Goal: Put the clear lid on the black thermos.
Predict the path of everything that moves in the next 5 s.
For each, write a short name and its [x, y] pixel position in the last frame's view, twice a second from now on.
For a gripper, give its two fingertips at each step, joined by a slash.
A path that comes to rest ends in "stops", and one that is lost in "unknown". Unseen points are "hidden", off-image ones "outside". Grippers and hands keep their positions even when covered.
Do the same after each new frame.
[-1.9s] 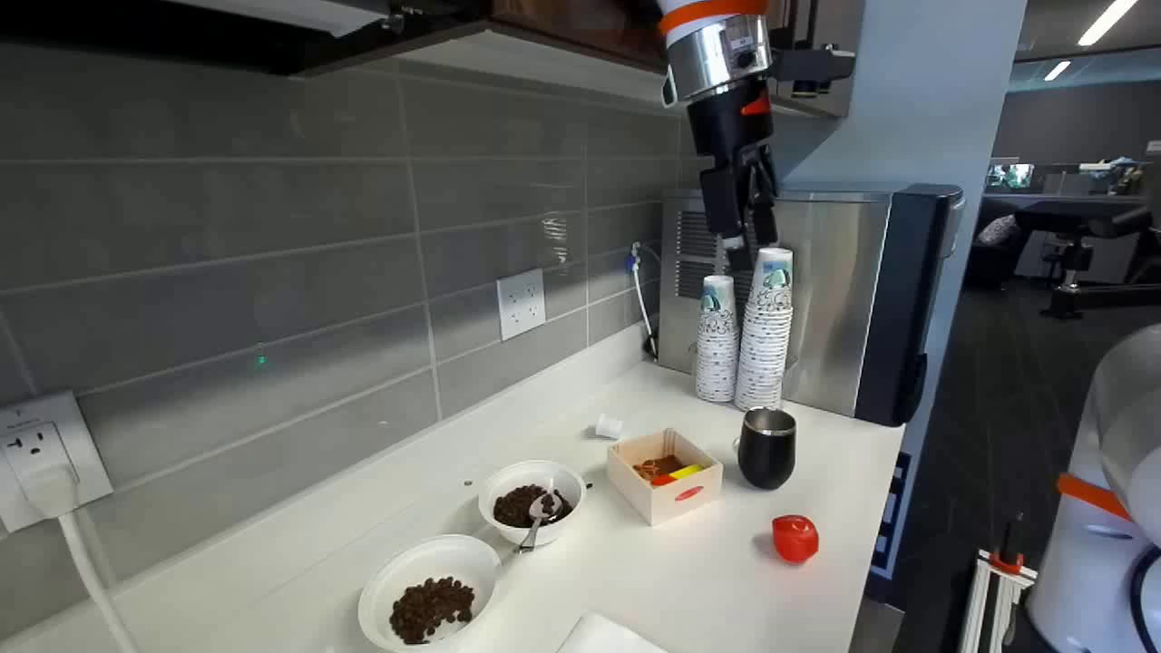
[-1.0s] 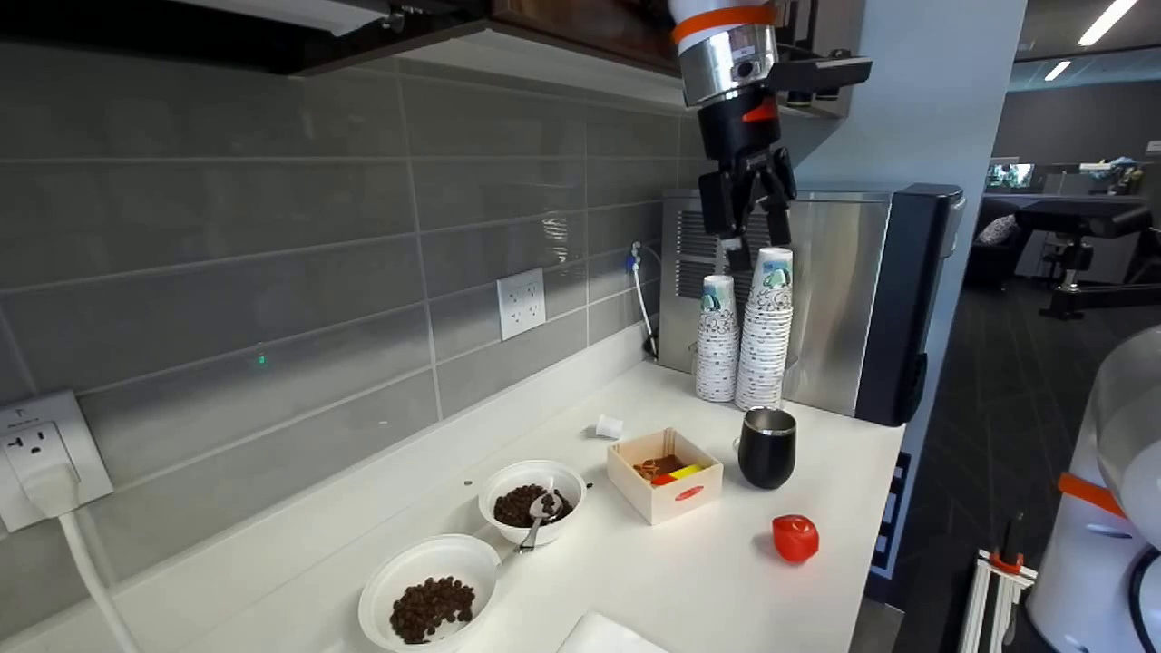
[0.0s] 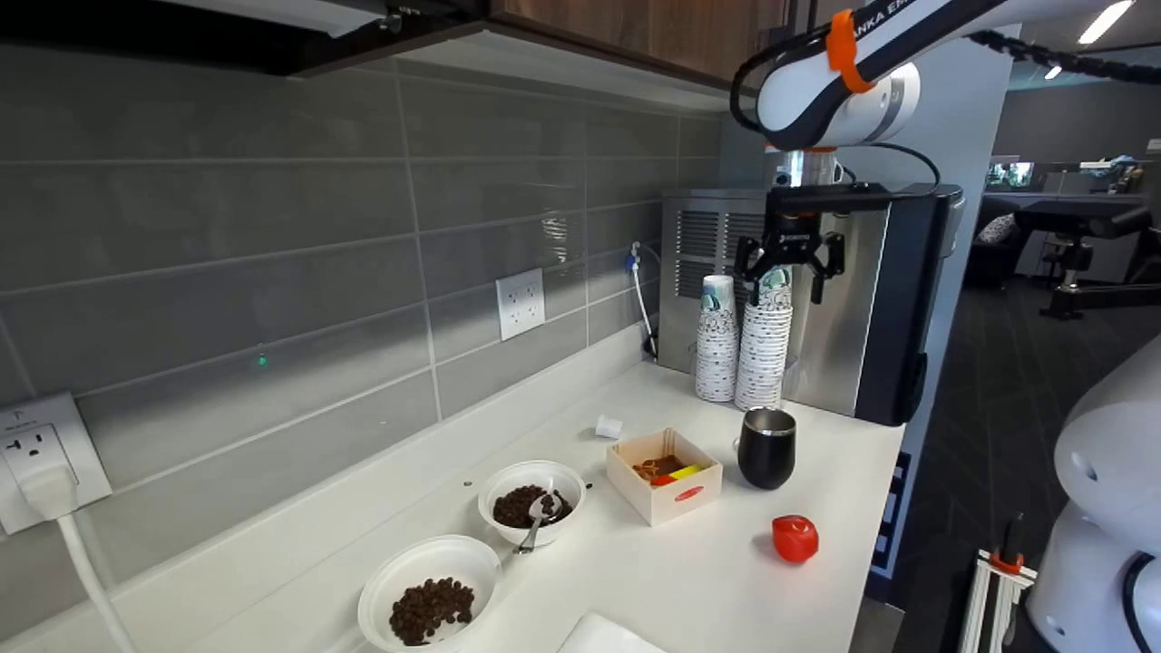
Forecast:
gripper: [815, 302]/[758, 305] [775, 339]/[723, 329] [778, 379]/[730, 365] [790, 405]/[742, 390] [802, 423]/[755, 407] [801, 438]/[755, 421] [799, 452]/[754, 434] [793, 456]/[750, 437] [784, 449]/[741, 430] [779, 449]/[738, 429] [779, 458]/[737, 439]

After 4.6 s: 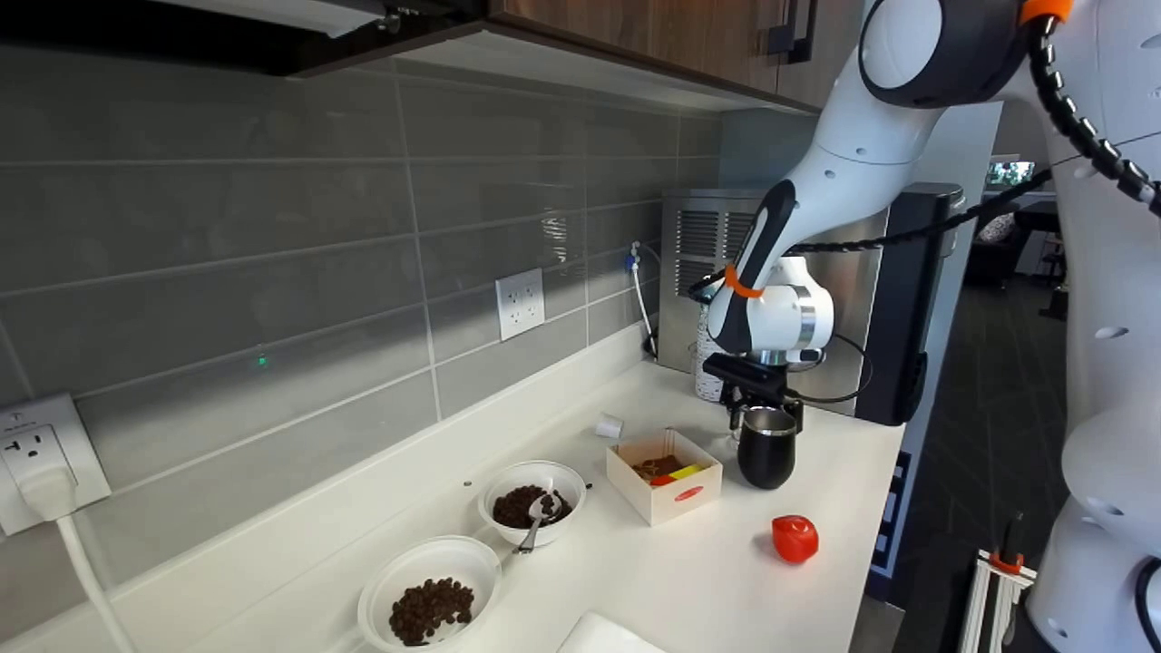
clear lid: [757, 444] [757, 444] [757, 443] [757, 441] [752, 418] [739, 380] [752, 369] [772, 378] [780, 395] [777, 402] [773, 409]
gripper: [778, 449]/[736, 430] [779, 458]/[737, 439] [775, 454]/[736, 436] [775, 453]/[737, 436] [770, 427]/[733, 408] [758, 393]/[720, 375] [775, 377]/[731, 365] [799, 389]/[749, 376] [812, 410]/[759, 394] [804, 414]/[753, 398] [800, 420]/[750, 402]

